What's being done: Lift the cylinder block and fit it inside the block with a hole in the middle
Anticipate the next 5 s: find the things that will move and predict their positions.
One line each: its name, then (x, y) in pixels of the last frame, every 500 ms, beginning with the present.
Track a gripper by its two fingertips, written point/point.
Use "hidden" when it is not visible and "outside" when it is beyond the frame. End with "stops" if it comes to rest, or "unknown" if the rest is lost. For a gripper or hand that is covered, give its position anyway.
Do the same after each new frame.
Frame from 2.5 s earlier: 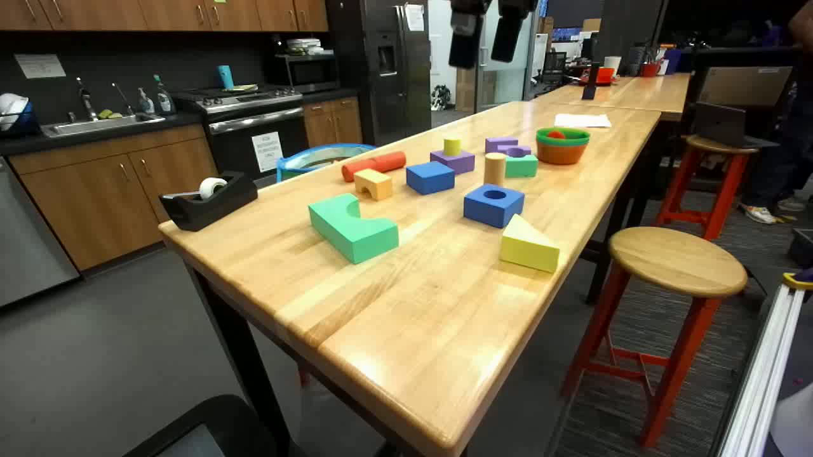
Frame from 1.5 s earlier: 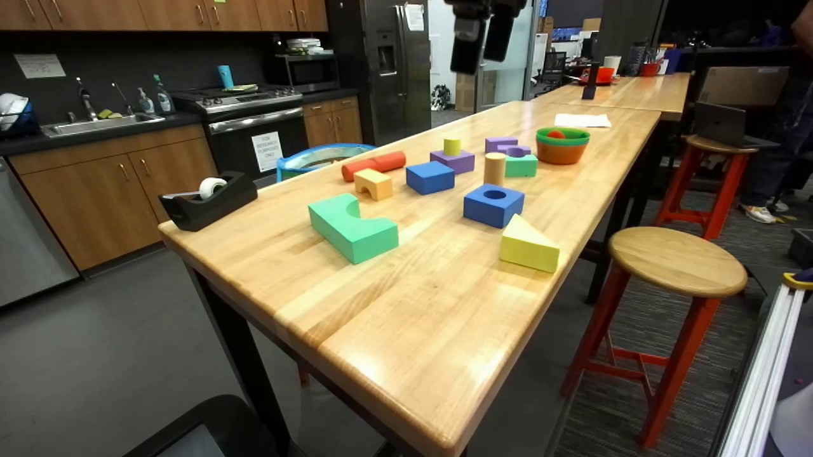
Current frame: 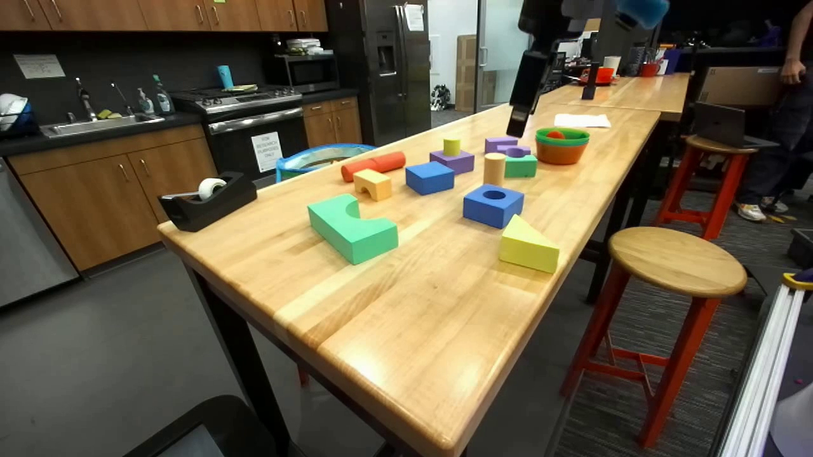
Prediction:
tan wooden cylinder block: (494, 170) (494, 170) (494, 170) (494, 170) (494, 170) (494, 170) (494, 170) (494, 170) (496, 166) (499, 155) (504, 147)
gripper: (524, 115)/(513, 137) (521, 133)/(502, 158) (516, 130)/(496, 156) (509, 121)/(488, 143) (506, 130)/(485, 150) (503, 144)/(482, 161) (504, 153)/(483, 169) (505, 158)/(488, 171) (501, 164)/(492, 171) (505, 159)/(497, 166) (510, 128)/(504, 137)

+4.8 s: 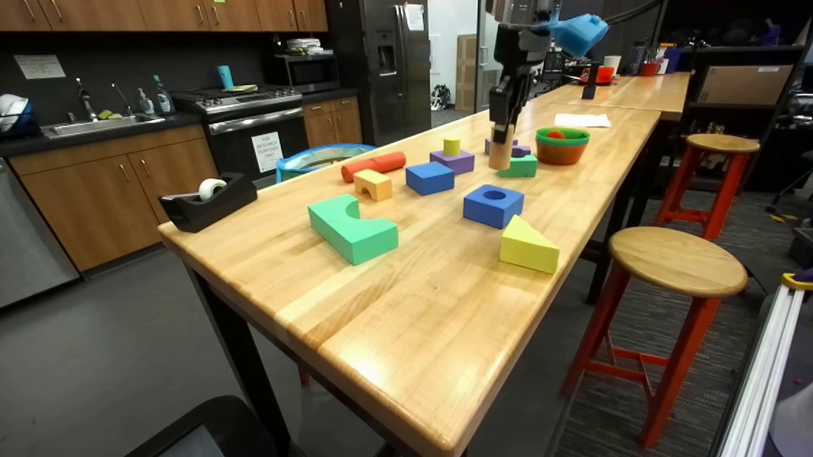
tan wooden cylinder block: (500, 149) (509, 147) (511, 159) (507, 165) (504, 172) (500, 175) (497, 172) stops
gripper: (507, 136)/(499, 144) (514, 133)/(511, 142) (512, 144)/(513, 155) (511, 148)/(513, 158) (505, 159)/(507, 169) (501, 162)/(503, 172) (499, 159)/(501, 169) stops

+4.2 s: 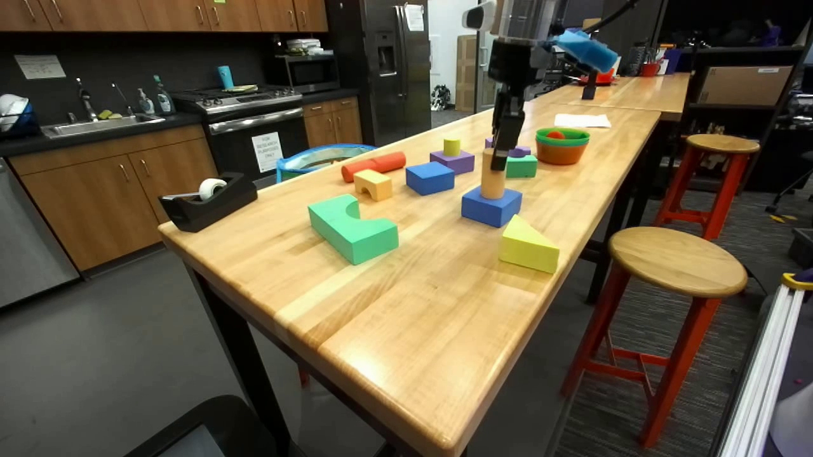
blue block with round hole: (492, 206) (491, 206) (490, 205) (490, 204) (490, 201) (487, 198) (485, 194) stops
gripper: (495, 160)/(496, 170) (494, 160)/(496, 169) (495, 160)/(497, 169) (494, 162)/(495, 171) (493, 168)/(493, 178) (491, 167)/(490, 176) (488, 166)/(485, 175) (487, 166)/(483, 175) (490, 165)/(483, 183) (485, 152)/(476, 172) (484, 113)/(473, 132)

